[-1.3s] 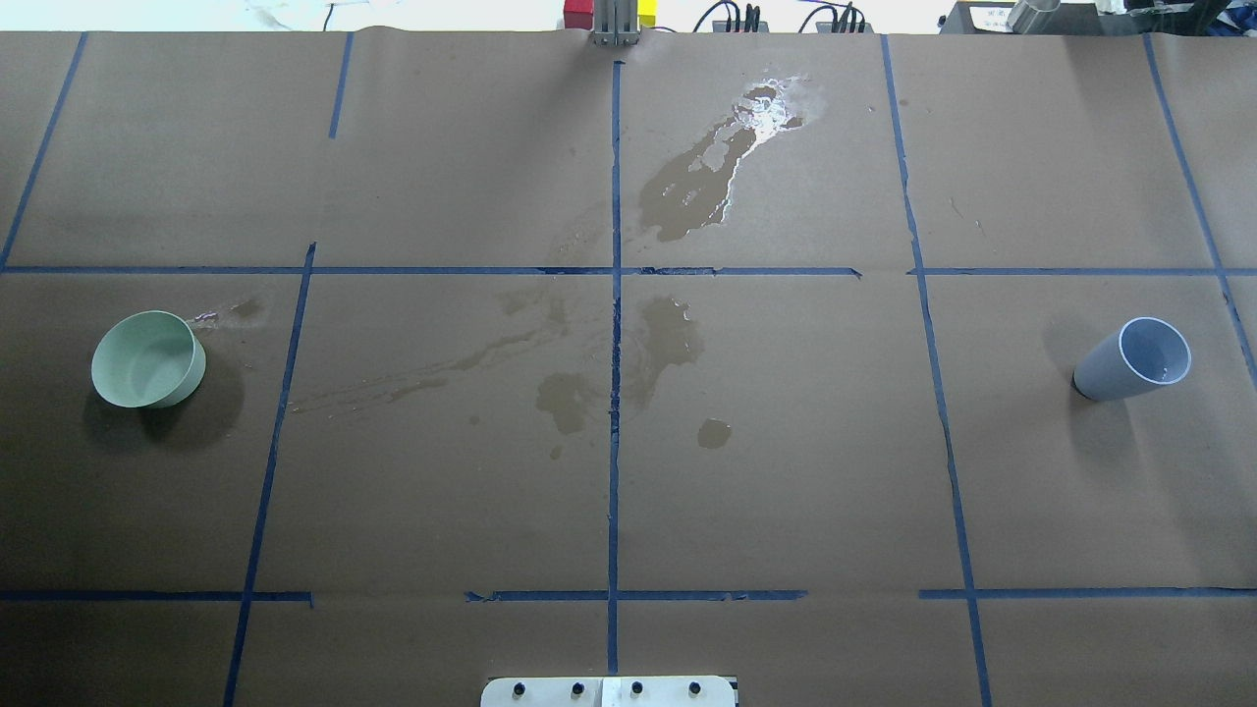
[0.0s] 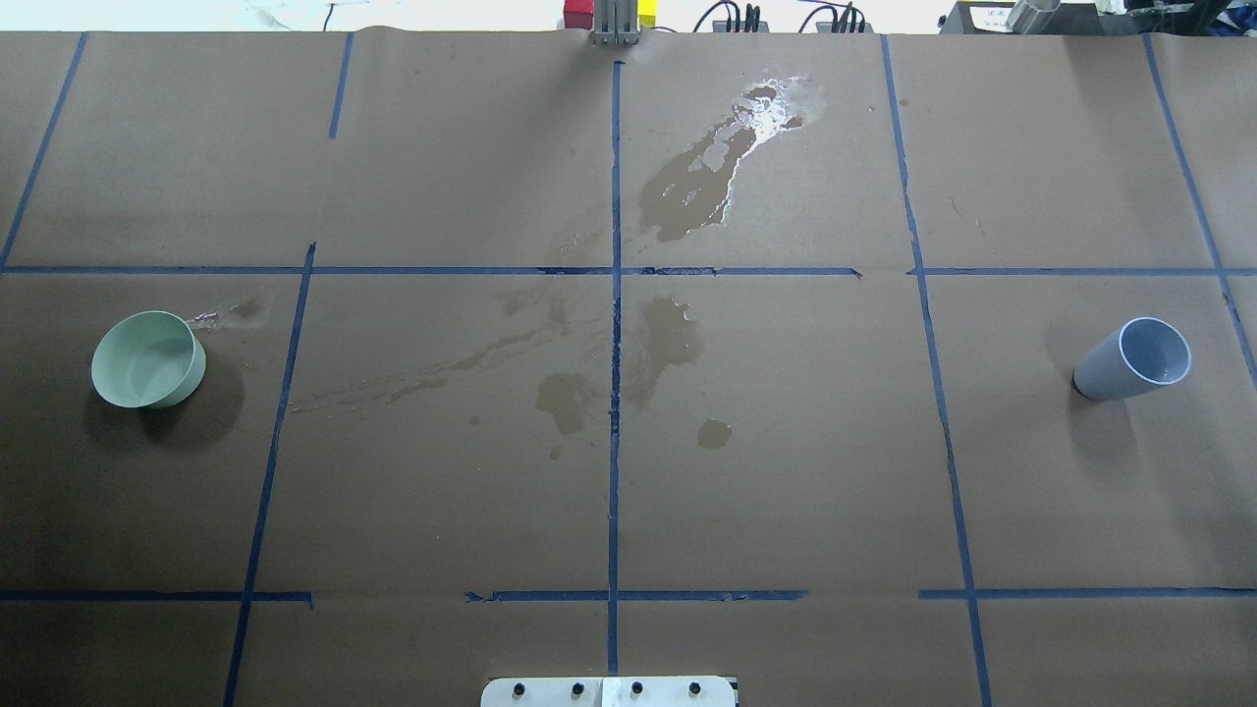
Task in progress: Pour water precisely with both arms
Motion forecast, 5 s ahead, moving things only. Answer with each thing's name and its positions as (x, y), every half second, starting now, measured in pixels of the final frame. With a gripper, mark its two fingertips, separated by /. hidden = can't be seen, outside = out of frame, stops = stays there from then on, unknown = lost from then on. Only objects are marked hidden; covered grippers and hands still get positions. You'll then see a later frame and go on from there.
pale green bowl: (149, 359) (149, 359) (149, 359) (149, 359) (149, 359) (153, 361) (241, 300) (385, 266) (539, 299) (601, 323) (607, 331)
robot's left gripper: outside outside outside/(45, 342) (54, 373)/(123, 367) (94, 374)/(137, 369) (125, 369)/(127, 369) (203, 312)/(205, 312) (363, 280)/(366, 279) (518, 325)/(521, 324) (565, 350)/(570, 349) (560, 352)/(585, 343)

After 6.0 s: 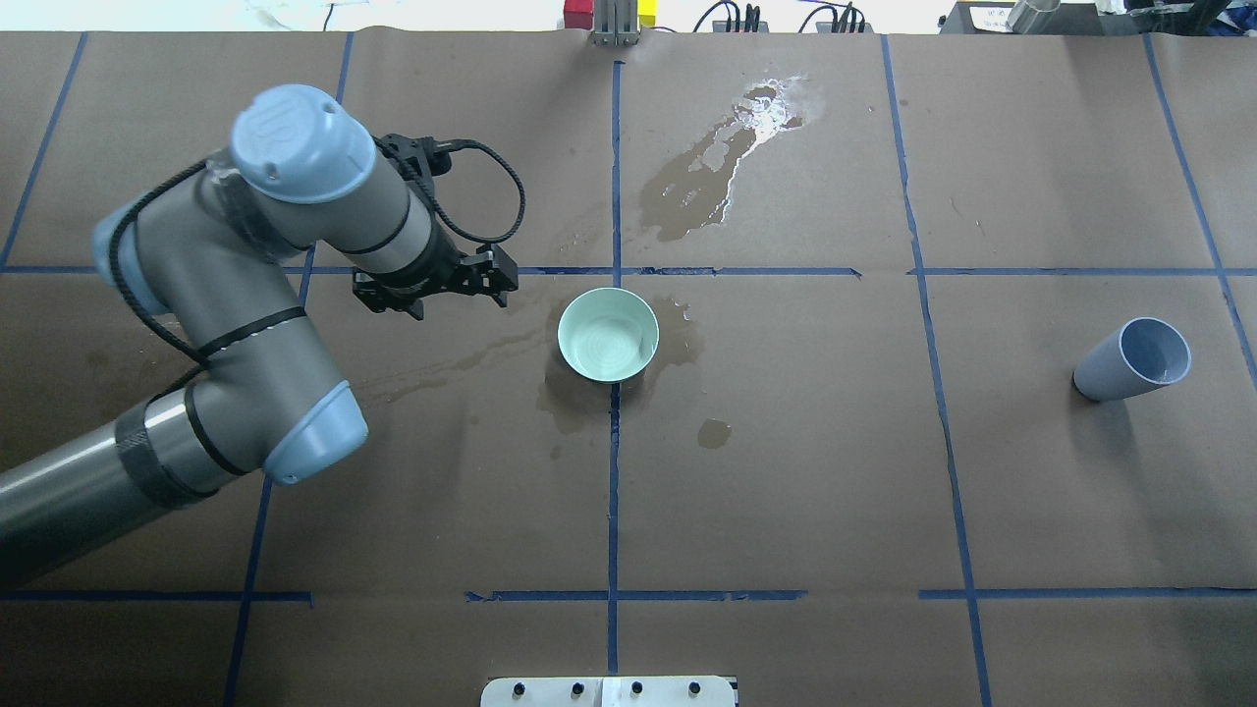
tall blue cup: (1133, 359) (1133, 359) (1133, 359) (1133, 359) (1133, 359) (1133, 359) (1133, 359) (1133, 356) (1133, 353) (1136, 344) (1134, 331)
robot's right gripper: (1255, 291)/outside (1191, 320)/outside (1156, 372)/(1230, 366) (1119, 392)/(1190, 385) (1109, 403)/(1180, 393) (1092, 395)/(1163, 384) (1079, 388)/(1150, 377) (1080, 377)/(1151, 366) (1076, 364)/(1149, 355) (1082, 355)/(1150, 347) (1081, 342)/(1142, 335)

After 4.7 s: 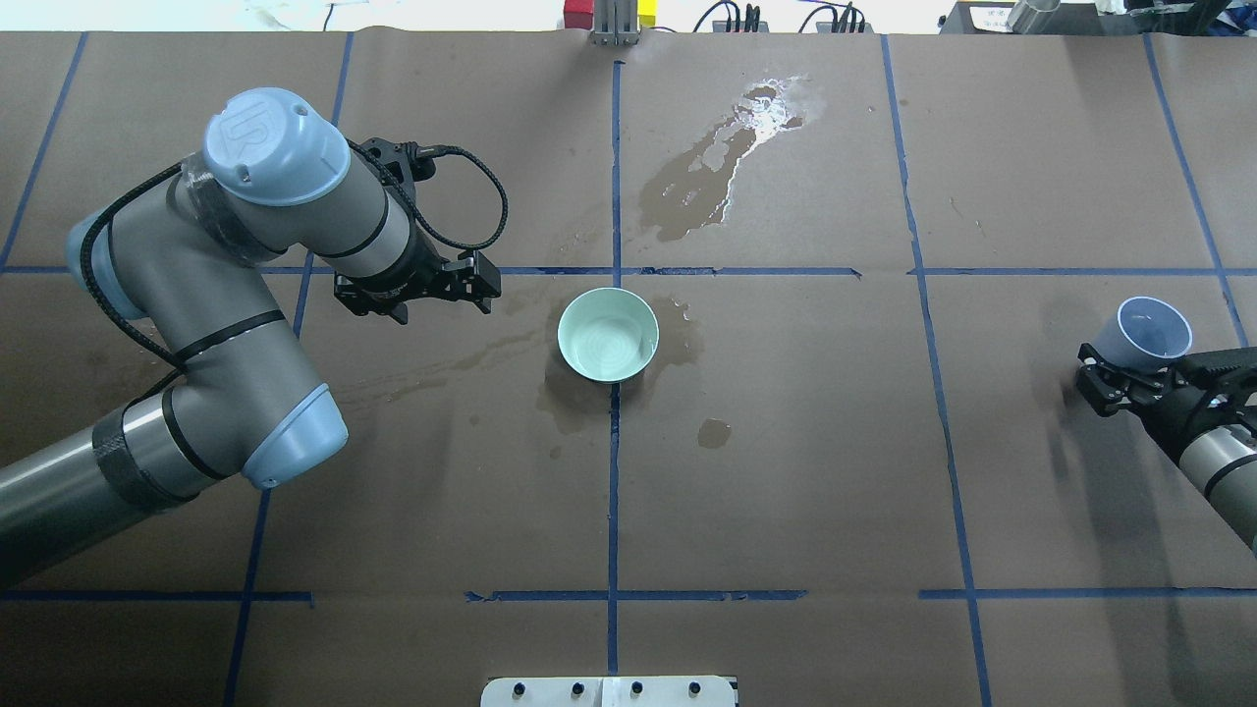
tall blue cup: (1137, 340) (1131, 326) (1088, 279) (999, 248) (883, 225) (768, 233) (722, 251) (692, 259) (682, 271) stops
robot's right gripper: (1085, 349)/(1146, 342) (1077, 336)/(1139, 328) (1033, 294)/(1098, 274) (937, 261)/(999, 238) (836, 237)/(896, 213) (741, 257)/(799, 230) (710, 272)/(762, 241) (692, 279)/(737, 243) (689, 287)/(728, 249) stops

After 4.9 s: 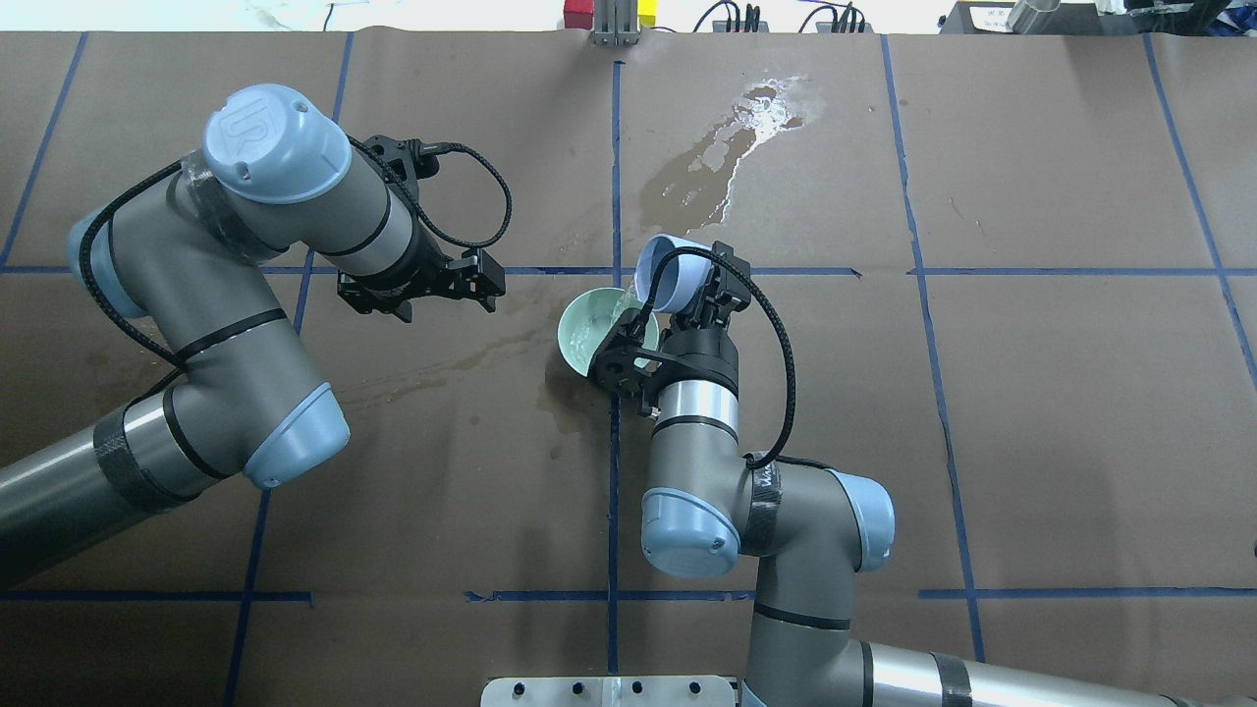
tall blue cup: (678, 277) (678, 277) (678, 277) (678, 277) (678, 277) (678, 276) (676, 270) (703, 254) (745, 233) (808, 221) (907, 227)
robot's right gripper: (689, 289)/(722, 248) (690, 289)/(722, 248) (690, 289)/(722, 248) (690, 289)/(722, 247) (690, 289)/(722, 247) (689, 288)/(721, 246) (679, 283)/(721, 246) (662, 273)/(720, 244) (704, 254)/(767, 231) (794, 240)/(859, 226) (950, 234)/(1015, 224)

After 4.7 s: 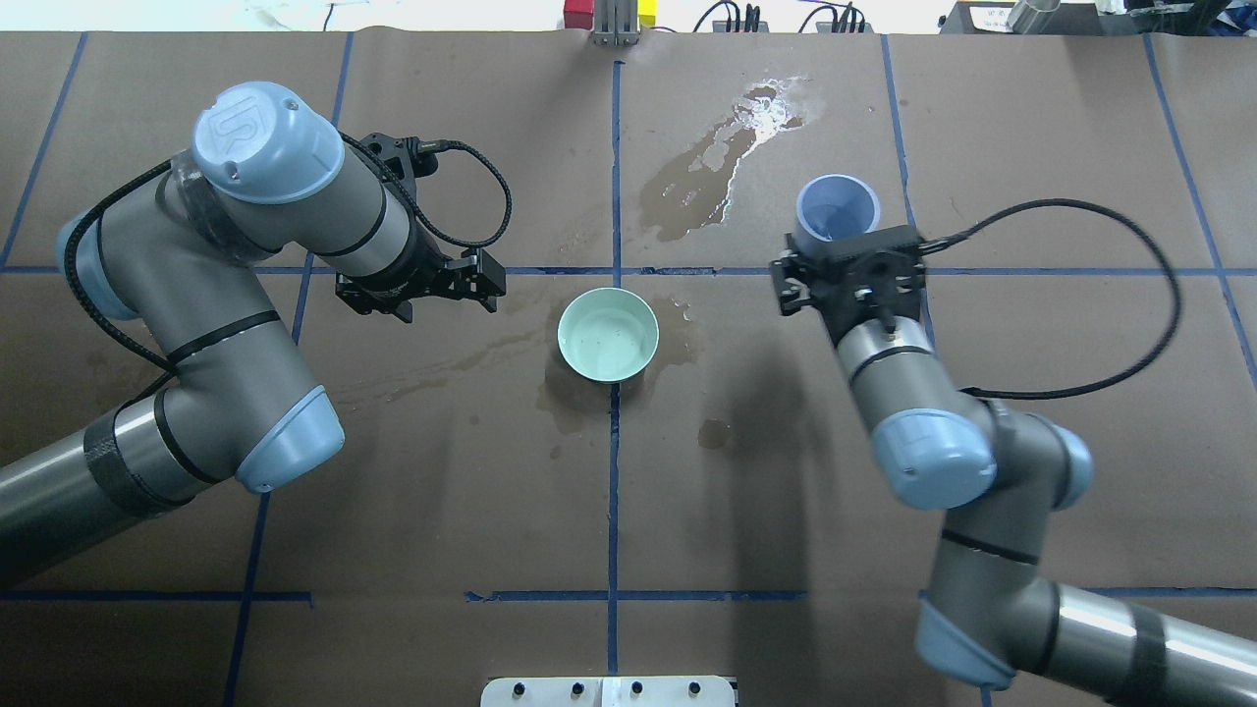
tall blue cup: (837, 218) (948, 233) (1060, 248) (1101, 259) (1106, 267) (1100, 271) (1094, 276) (1090, 280) stops
robot's right gripper: (849, 238)/(914, 226) (988, 236)/(1053, 227) (1038, 255)/(1099, 246) (1059, 270)/(1120, 260) (1058, 277)/(1118, 267) (1053, 279)/(1114, 269) (1048, 281)/(1107, 271) (1043, 287)/(1112, 275) (1040, 296)/(1110, 283) (1045, 333)/(1111, 318) (1096, 369)/(1155, 352)

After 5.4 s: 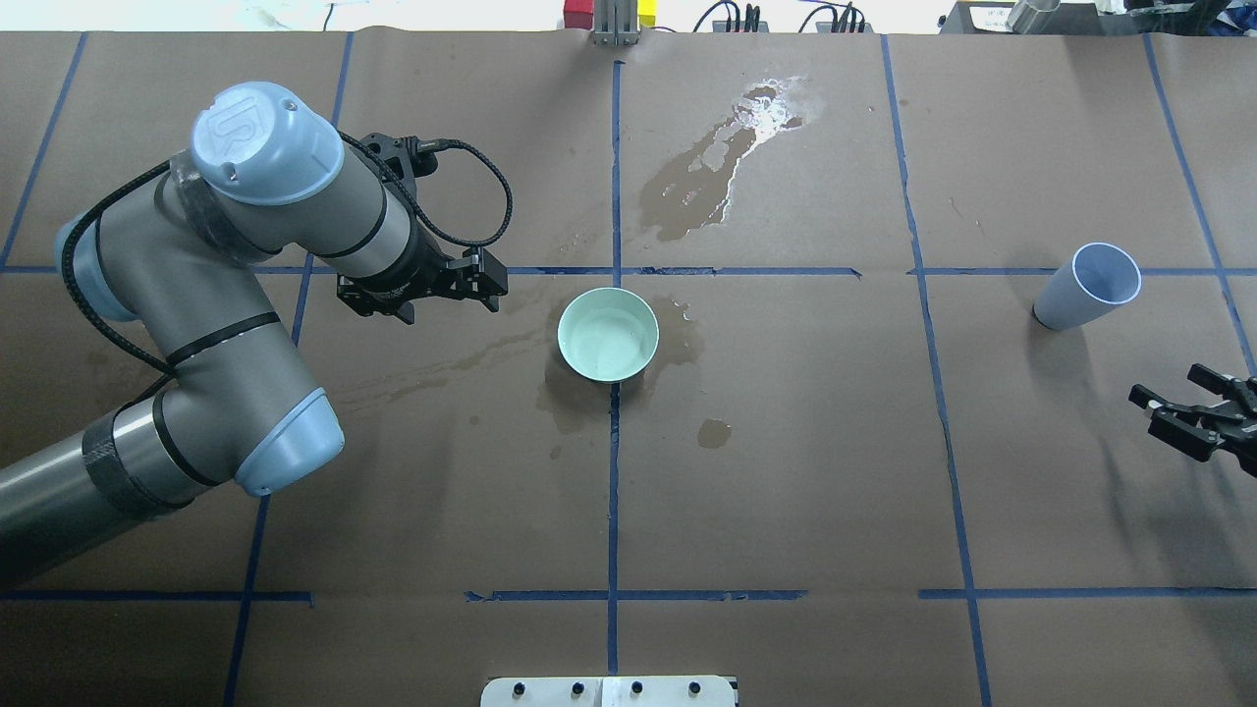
pale green bowl: (609, 334) (609, 334) (609, 334) (609, 334) (609, 334) (609, 334) (609, 334) (609, 334) (608, 322) (607, 309) (470, 251)
robot's left gripper: (415, 315)/(491, 304) (419, 320)/(496, 307) (430, 325)/(507, 311) (453, 330)/(529, 315) (479, 327)/(554, 309) (496, 332)/(567, 313) (509, 341)/(579, 321) (530, 351)/(593, 331) (562, 345)/(569, 342) (560, 328)/(562, 327) (445, 269)/(448, 269)
robot's right gripper: (1134, 387)/(1190, 369) (1189, 357)/(1247, 343) (1235, 300)/outside outside outside outside outside stops

